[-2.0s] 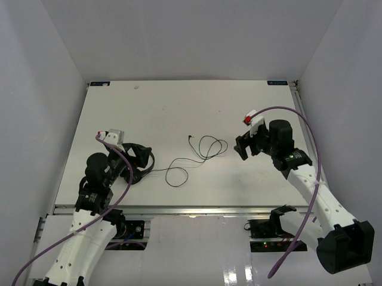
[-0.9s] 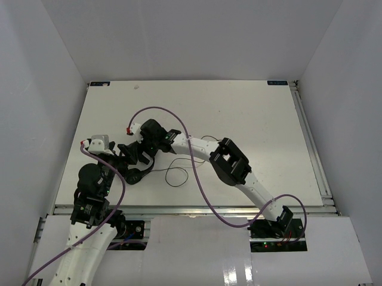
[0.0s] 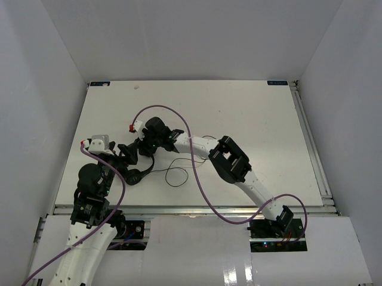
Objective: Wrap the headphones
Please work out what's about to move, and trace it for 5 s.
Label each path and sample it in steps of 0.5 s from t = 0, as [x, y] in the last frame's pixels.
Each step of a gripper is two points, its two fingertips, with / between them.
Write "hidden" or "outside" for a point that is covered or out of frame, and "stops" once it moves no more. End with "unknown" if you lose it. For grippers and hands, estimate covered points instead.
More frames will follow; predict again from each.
black headphones: [135, 165] [140, 171] [182, 141] [227, 117] [243, 134] [240, 154] [240, 157] [241, 157] [241, 156] [240, 144] [238, 127]
thin black headphone cable: [193, 159] [191, 161] [197, 158] [204, 156] [207, 159] [208, 162] [208, 163] [208, 163] [208, 163] [207, 159] [206, 154]
robot's left gripper: [115, 141]/[135, 141] [116, 141]/[136, 142] [126, 141]/[145, 144] [150, 153]/[163, 154] [179, 163]/[190, 168] [180, 164]/[192, 166] [172, 163]/[185, 166] [167, 166]/[180, 168] [166, 166]/[179, 169] [170, 170]/[183, 172] [191, 166]/[200, 181]
robot's right gripper: [140, 154]/[142, 150] [144, 154]/[144, 153] [192, 122]/[192, 122] [265, 118]/[265, 118] [265, 123]/[265, 123] [259, 150]/[259, 150] [259, 153]/[259, 153] [253, 150]/[257, 149] [252, 147]/[254, 145] [253, 150]/[254, 150] [259, 118]/[259, 118]

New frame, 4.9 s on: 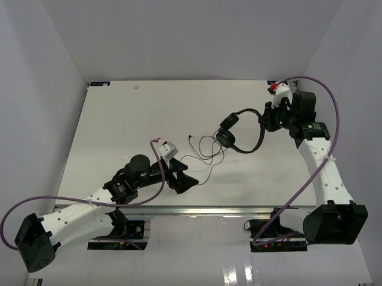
black headphones: [238, 130] [237, 115] [238, 104] [237, 105] [236, 109] [236, 112] [235, 116] [239, 110] [244, 105] [241, 120] [246, 149]
thin black headphone cable: [206, 155] [208, 149] [209, 146] [209, 146] [208, 147] [208, 147] [207, 148] [209, 146] [212, 144] [212, 149] [201, 142]
robot's left gripper: [188, 167]/[198, 180] [195, 163]/[204, 181] [201, 160]/[209, 177] [217, 165]/[224, 181] [220, 167]/[221, 168] [222, 184]/[222, 184] [205, 161]/[218, 174] [223, 169]/[223, 169] [230, 179]/[230, 179] [211, 189]/[211, 189] [181, 151]/[181, 151]
robot's right gripper: [259, 120]/[259, 120] [260, 101]/[260, 101] [261, 88]/[261, 88] [261, 88]/[261, 88] [258, 94]/[259, 94] [258, 98]/[259, 98] [257, 100]/[257, 100] [265, 96]/[265, 96] [270, 102]/[271, 102] [265, 108]/[266, 107] [257, 122]/[257, 122]

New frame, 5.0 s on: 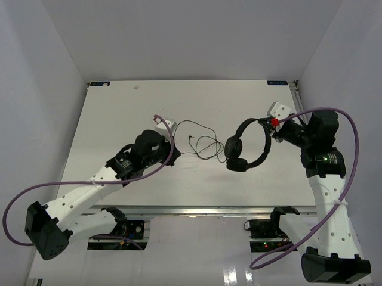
black headphones: [246, 148] [241, 166] [233, 175] [223, 182] [223, 172] [229, 139] [245, 98] [263, 89] [254, 92] [255, 87] [257, 91]
thin black headphone cable: [201, 142] [202, 141] [203, 140] [202, 142] [197, 144] [191, 148] [198, 139] [201, 139] [199, 144] [204, 146] [207, 149]
robot's left gripper: [181, 153]/[181, 153] [196, 117]/[196, 117] [210, 105]/[210, 105] [212, 112]/[212, 112] [204, 119]/[204, 119] [189, 146]/[189, 146] [190, 160]/[190, 160] [189, 168]/[189, 168] [191, 170]/[191, 170] [203, 171]/[203, 171] [215, 173]/[215, 173]
robot's right gripper: [258, 120]/[259, 119] [248, 142]/[248, 141] [238, 148]/[238, 147] [226, 156]/[226, 156] [229, 147]/[229, 147] [246, 114]/[247, 114] [271, 98]/[271, 98] [286, 100]/[286, 100] [272, 102]/[272, 102] [269, 102]/[269, 102] [276, 102]/[276, 103]

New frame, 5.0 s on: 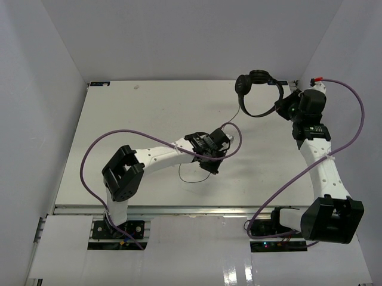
black headphones: [257, 91] [244, 112] [238, 126] [234, 139] [229, 151] [224, 157] [223, 147] [225, 139] [227, 133] [228, 128] [229, 127]
robot's left gripper: [215, 173]/[215, 173] [215, 182]/[215, 182] [211, 166]/[211, 166] [210, 148]/[210, 148] [209, 136]/[209, 136] [197, 142]/[197, 142] [199, 145]/[199, 145] [200, 152]/[206, 155] [200, 156]/[208, 162] [200, 153]/[208, 161] [212, 151]/[221, 163]
robot's right gripper: [276, 102]/[276, 103] [266, 114]/[266, 114] [261, 118]/[261, 118] [251, 123]/[251, 123] [244, 134]/[245, 133] [236, 138]/[236, 138] [237, 128]/[237, 127] [239, 119]/[239, 119] [241, 114]/[241, 114] [242, 111]/[242, 111] [243, 109]/[243, 109]

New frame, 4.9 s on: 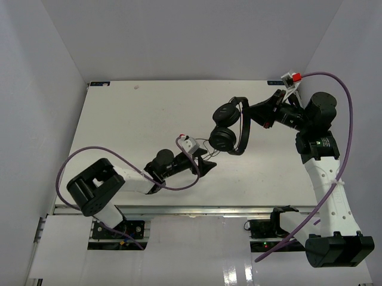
black headphones: [229, 127] [230, 129] [230, 121] [234, 110] [241, 104] [243, 118] [242, 124] [237, 135] [231, 151] [226, 161] [221, 163]
thin black headphone cable: [211, 144] [212, 144] [213, 142] [214, 141] [214, 146] [214, 155] [211, 161] [207, 165] [204, 168] [203, 170] [202, 171]
robot's left gripper: [208, 152]/[216, 163] [218, 150]/[223, 158] [220, 156]/[220, 156] [212, 176]/[212, 176] [208, 178]/[208, 178] [209, 172]/[209, 172] [213, 177]/[213, 177] [220, 164]/[220, 164] [212, 144]/[212, 144] [206, 136]/[206, 136] [204, 146]/[204, 146]
robot's right gripper: [243, 109]/[243, 109] [243, 110]/[243, 110] [245, 109]/[245, 109] [256, 100]/[257, 100] [269, 98]/[269, 98] [271, 112]/[271, 112] [268, 116]/[269, 116] [258, 126]/[258, 126] [246, 134]/[247, 133] [238, 143]/[238, 143] [234, 145]/[234, 144]

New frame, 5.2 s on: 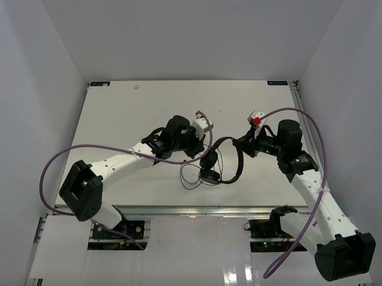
black headphones: [219, 162] [219, 158] [219, 149] [220, 145] [219, 145] [219, 139] [221, 125] [229, 130] [230, 141] [229, 153] [224, 163]
thin black headphone cable: [201, 172] [204, 173] [208, 171] [209, 170] [210, 170] [210, 166] [212, 159] [217, 162] [213, 174] [208, 178] [207, 182]
robot's left gripper: [203, 148]/[203, 148] [196, 147]/[205, 155] [182, 150]/[193, 160] [186, 165]/[194, 181] [192, 177]/[197, 193] [205, 181]/[205, 181] [211, 193]/[211, 193] [218, 198]/[218, 198] [216, 178]/[216, 178] [205, 154]/[205, 154] [204, 142]/[204, 143]
robot's right gripper: [232, 142]/[233, 142] [231, 138]/[231, 138] [233, 130]/[233, 129] [234, 127]/[234, 127] [233, 127]/[234, 127] [234, 124]/[234, 124] [244, 113]/[244, 113] [253, 120]/[253, 120] [247, 126]/[248, 125] [240, 133]/[241, 133] [232, 145]/[232, 144]

